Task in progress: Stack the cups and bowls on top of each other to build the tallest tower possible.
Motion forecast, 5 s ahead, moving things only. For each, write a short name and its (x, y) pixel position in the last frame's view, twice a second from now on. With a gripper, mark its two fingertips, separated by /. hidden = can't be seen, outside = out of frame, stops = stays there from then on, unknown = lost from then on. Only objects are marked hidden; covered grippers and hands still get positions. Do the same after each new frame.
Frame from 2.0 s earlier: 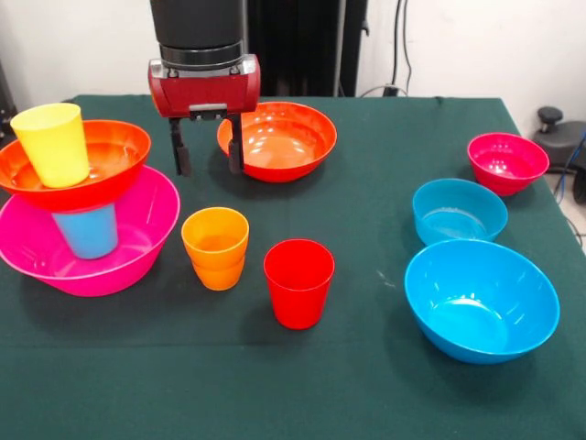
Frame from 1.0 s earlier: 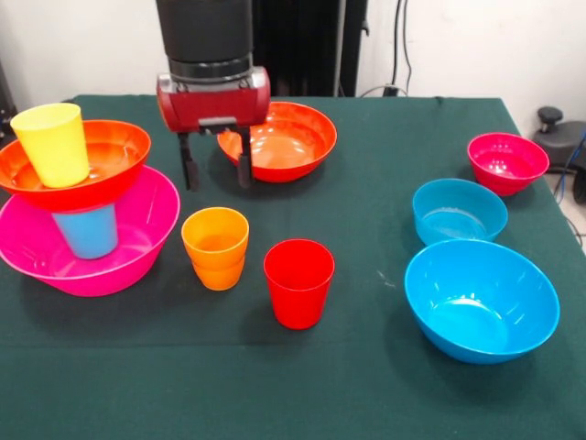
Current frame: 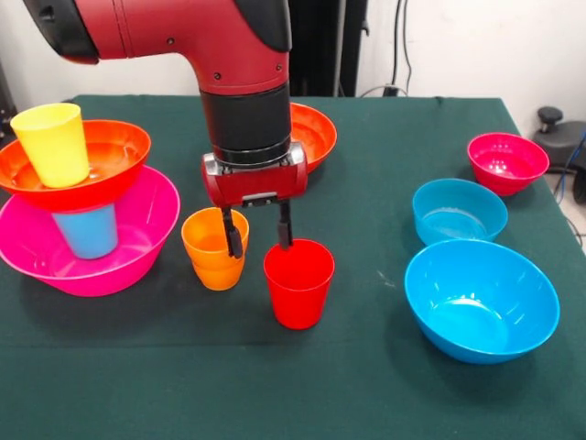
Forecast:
orange cup: (215, 247) (215, 247) (215, 247) (215, 247) (215, 247) (212, 247) (207, 244) (208, 227) (203, 227) (196, 211) (201, 197)
yellow cup: (52, 144) (52, 144) (52, 144) (52, 144) (52, 144) (52, 144) (52, 144) (53, 144) (57, 142) (68, 144) (75, 139)
blue cup: (85, 225) (85, 225) (85, 225) (85, 225) (85, 225) (85, 225) (85, 225) (84, 225) (80, 225) (71, 231) (71, 226)
large magenta bowl: (89, 228) (89, 228) (89, 228) (89, 228) (89, 228) (89, 228) (89, 228) (86, 228) (80, 231) (74, 235) (74, 235)
gripper: (285, 249)/(248, 255) (279, 244)/(242, 249) (259, 228)/(222, 233) (257, 227)/(219, 232) (257, 230)/(221, 234) (250, 232)/(215, 236) (244, 235)/(211, 239) (254, 237)/(223, 241) (236, 238)/(236, 238) (234, 220)/(234, 220) (238, 208)/(238, 208)

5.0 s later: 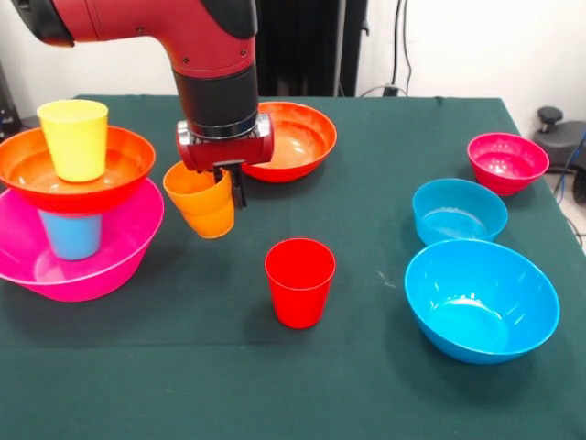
orange cup: (201, 198) (201, 187) (199, 156) (194, 136) (167, 119) (129, 105) (94, 95) (75, 94) (51, 96) (34, 116) (31, 149)
gripper: (238, 209)/(238, 209) (238, 198)/(238, 198) (238, 167)/(238, 167) (238, 146)/(238, 146) (215, 127)/(215, 127) (166, 112)/(166, 112) (141, 105)/(141, 105) (125, 106)/(125, 106) (102, 108)/(102, 108) (78, 132)/(78, 132) (80, 165)/(80, 165)

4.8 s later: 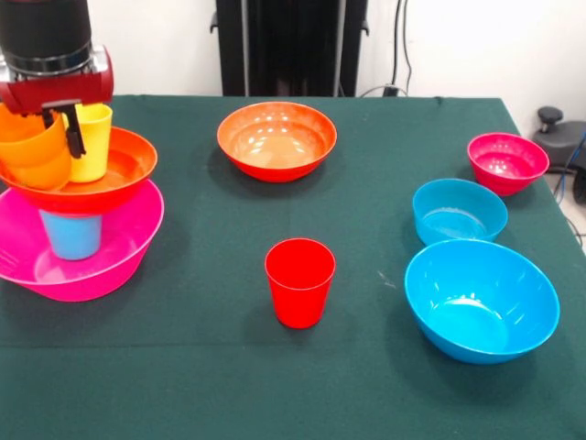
orange cup: (28, 144) (36, 156) (28, 149) (24, 145) (25, 144) (25, 144) (30, 143) (43, 153) (54, 169) (51, 173) (50, 173)
orange bowl: (76, 170) (76, 170) (76, 170) (76, 170) (76, 170) (76, 170) (76, 170) (75, 171) (69, 175) stops
gripper: (76, 156)/(76, 156) (83, 167)/(83, 167) (76, 162)/(76, 162) (71, 158)/(71, 158) (71, 158)/(71, 158) (72, 157)/(72, 157) (77, 156)/(77, 156) (83, 156)/(83, 156) (104, 155)/(64, 161) (106, 154)/(66, 161) (109, 148)/(68, 155)

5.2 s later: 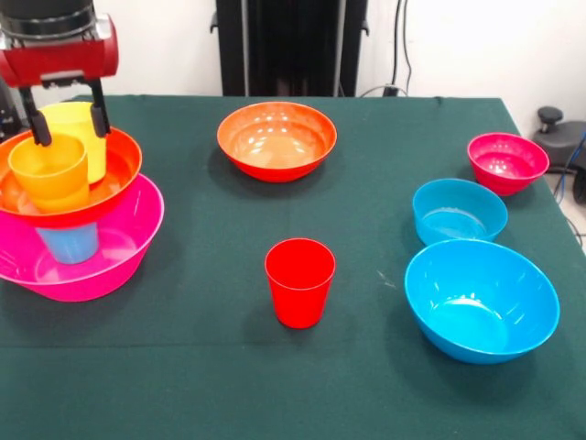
gripper: (99, 134)/(56, 140) (86, 96)/(39, 100) (128, 95)/(82, 101) (201, 100)/(161, 110) (242, 105)/(205, 117) (271, 124)/(236, 136) (278, 147)/(245, 160) (281, 158)/(251, 172) (287, 164)/(259, 178) (294, 167)/(267, 182) (296, 169)/(269, 183)

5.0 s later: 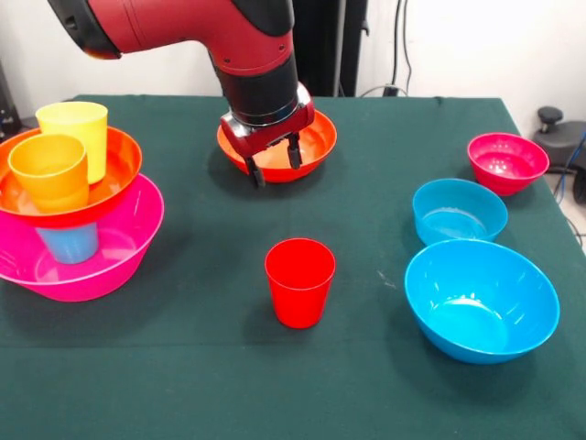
orange bowl: (277, 141) (277, 141) (277, 141) (277, 141) (277, 141) (277, 141) (278, 142) (281, 146) (273, 153) (256, 137) (281, 121)
gripper: (296, 169)/(269, 183) (280, 159)/(253, 174) (250, 149)/(223, 163) (236, 151)/(210, 165) (242, 153)/(216, 167) (246, 155)/(220, 169) (256, 169)/(232, 183) (254, 176)/(252, 177) (230, 162)/(230, 162) (206, 144)/(206, 144) (227, 128)/(227, 128)

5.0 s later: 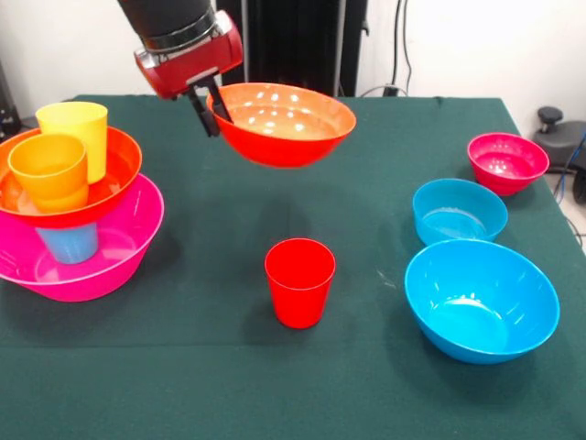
orange bowl: (281, 125) (277, 93) (249, 61) (197, 53) (143, 62) (97, 64) (69, 71) (67, 81) (73, 90) (73, 97) (61, 98)
gripper: (223, 131)/(223, 131) (223, 107)/(223, 107) (184, 62)/(184, 62) (132, 46)/(132, 46) (64, 67)/(64, 67) (22, 69)/(22, 69) outside outside outside outside outside

